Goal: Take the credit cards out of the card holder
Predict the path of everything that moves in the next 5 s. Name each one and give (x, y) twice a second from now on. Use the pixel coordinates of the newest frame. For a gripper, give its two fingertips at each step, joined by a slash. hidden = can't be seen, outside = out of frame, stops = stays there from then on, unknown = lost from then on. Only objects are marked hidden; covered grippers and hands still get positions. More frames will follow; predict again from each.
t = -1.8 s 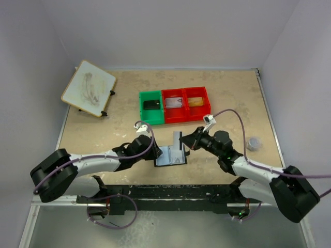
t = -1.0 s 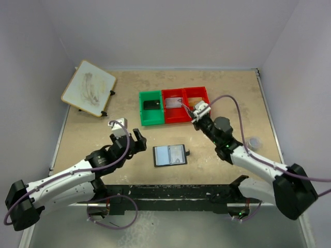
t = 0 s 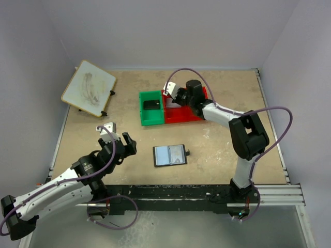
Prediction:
robot's right gripper: (174, 96)/(174, 96) (173, 94)/(173, 94) (174, 97)/(174, 97) (175, 100)/(175, 97) (174, 104)/(175, 99) (176, 93)/(179, 88) (173, 95)/(174, 95) (175, 106)/(176, 106) stops

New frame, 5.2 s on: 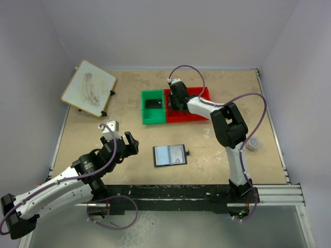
silver credit card: (176, 154) (176, 154) (176, 154) (176, 154) (176, 154) (176, 154) (175, 154) (174, 154) (173, 153) (170, 154) (165, 156)
robot's left gripper: (122, 144)/(137, 142) (124, 145)/(140, 143) (139, 140)/(156, 141) (153, 138)/(167, 140) (149, 146)/(163, 147) (150, 154)/(158, 155) (152, 155)/(155, 156) stops
robot's right gripper: (174, 106)/(176, 106) (174, 104)/(177, 104) (182, 116)/(188, 115) (175, 153)/(179, 152) (176, 155)/(181, 155) (175, 154)/(180, 154) (172, 154)/(177, 153) (173, 153)/(177, 153) (173, 152)/(176, 152) (171, 152)/(174, 152) (167, 155)/(170, 154)

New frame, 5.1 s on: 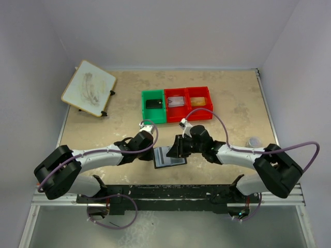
robot's left gripper: (153, 156)/(154, 156) (151, 152)/(153, 152) (160, 148)/(164, 148) (159, 154)/(161, 154) (158, 154)/(159, 154) (157, 154)/(159, 154) (155, 155)/(158, 155) (156, 156)/(160, 157) stops
robot's right gripper: (166, 155)/(169, 154) (169, 147)/(175, 146) (173, 150)/(178, 150) (169, 156)/(173, 156) (167, 155)/(171, 155) (167, 156)/(168, 156) (168, 156)/(168, 156) (168, 157)/(168, 157) (168, 157)/(168, 157) (166, 157)/(167, 157) (165, 156)/(166, 157)

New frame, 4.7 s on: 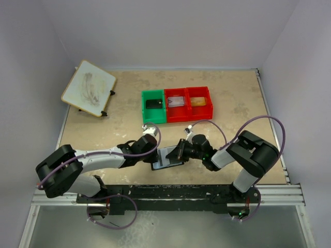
silver credit card: (163, 157) (163, 157) (164, 157) (164, 157) (164, 156) (164, 156) (166, 155) (170, 152) (170, 147) (166, 152) (167, 153)
robot's right gripper: (166, 157)/(166, 157) (165, 156)/(166, 156) (166, 157)/(166, 157) (166, 156)/(167, 157) (165, 155)/(166, 156) (165, 155)/(165, 155) (167, 155)/(167, 155) (171, 149)/(171, 149) (171, 146)/(171, 146) (166, 151)/(166, 151) (166, 152)/(166, 152)

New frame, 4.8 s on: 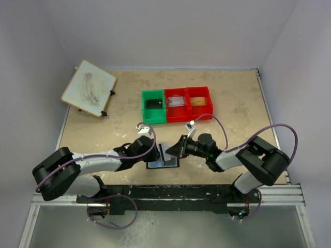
silver credit card: (165, 152) (170, 152) (177, 141) (182, 119) (172, 105) (173, 103) hidden hidden hidden hidden hidden
robot's left gripper: (158, 156)/(161, 155) (160, 155)/(164, 155) (154, 148)/(158, 147) (134, 145)/(147, 143) (127, 148)/(142, 146) (124, 149)/(139, 147) stops
robot's right gripper: (165, 151)/(165, 151) (167, 153)/(167, 153) (176, 138)/(176, 138) (184, 118)/(184, 118) (179, 101)/(179, 101) (174, 100)/(174, 100) (176, 99)/(176, 99) (175, 96)/(175, 96) (174, 97)/(174, 97) (175, 101)/(176, 96) (175, 101)/(177, 93)

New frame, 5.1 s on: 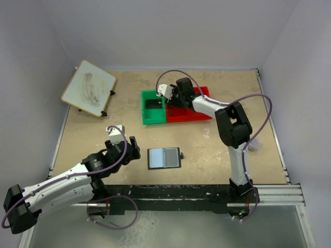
robot's right gripper: (175, 102)/(177, 93) (174, 101)/(177, 93) (175, 102)/(178, 93) (173, 100)/(177, 92) (175, 103)/(178, 97) (174, 102)/(174, 102) (174, 108)/(174, 108) (173, 107)/(173, 107) (175, 106)/(175, 106) (173, 104)/(175, 103) (181, 107)/(191, 104)

